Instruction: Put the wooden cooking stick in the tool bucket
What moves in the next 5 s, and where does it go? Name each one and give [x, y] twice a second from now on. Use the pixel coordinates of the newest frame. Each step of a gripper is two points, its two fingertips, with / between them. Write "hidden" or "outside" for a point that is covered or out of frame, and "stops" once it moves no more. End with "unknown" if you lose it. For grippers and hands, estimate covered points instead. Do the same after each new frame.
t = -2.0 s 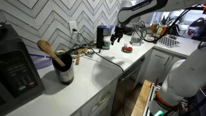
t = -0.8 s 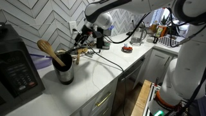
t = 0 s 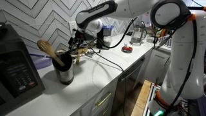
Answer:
gripper: [77, 48]/[70, 49] [72, 53]/[64, 55] [71, 54]/[62, 55] [68, 56]/[60, 57] [65, 57]/[60, 58] [63, 58]/[62, 58] [68, 58]/[68, 58] [64, 55]/[59, 57] [63, 56]/[57, 61] [62, 59]/[57, 62] [60, 60]/[59, 62]

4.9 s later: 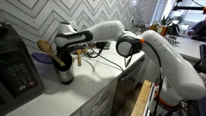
dark wooden spoon: hidden [64, 54] [66, 50] [64, 44] [59, 37] [54, 30] [52, 25] [51, 19] [50, 14] [50, 13] [51, 11]
purple plastic lid: [43, 58] [46, 63] stops
gripper: [60, 60]/[59, 62] [61, 56]/[60, 56] [68, 52]/[68, 53] [68, 52]/[68, 52] [62, 38]/[61, 38] [50, 33]/[49, 33] [55, 29]/[53, 28] [51, 30]/[50, 29] [44, 17]/[43, 17] [47, 14]/[47, 14] [44, 13]/[44, 13]

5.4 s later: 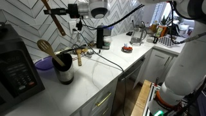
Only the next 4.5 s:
dark wooden spoon: [51, 10] [48, 12] [54, 22] [53, 27] [49, 33] [49, 37] [51, 44] [53, 50] [53, 54] [53, 58]
gripper: [45, 13]/[44, 13] [40, 13]/[40, 13] [50, 30]/[50, 31] [50, 34]/[50, 35] [48, 42]/[48, 43] [48, 44]/[48, 44] [49, 50]/[49, 51] [51, 55]/[51, 55] [52, 57]/[52, 58] [52, 51]/[52, 54]

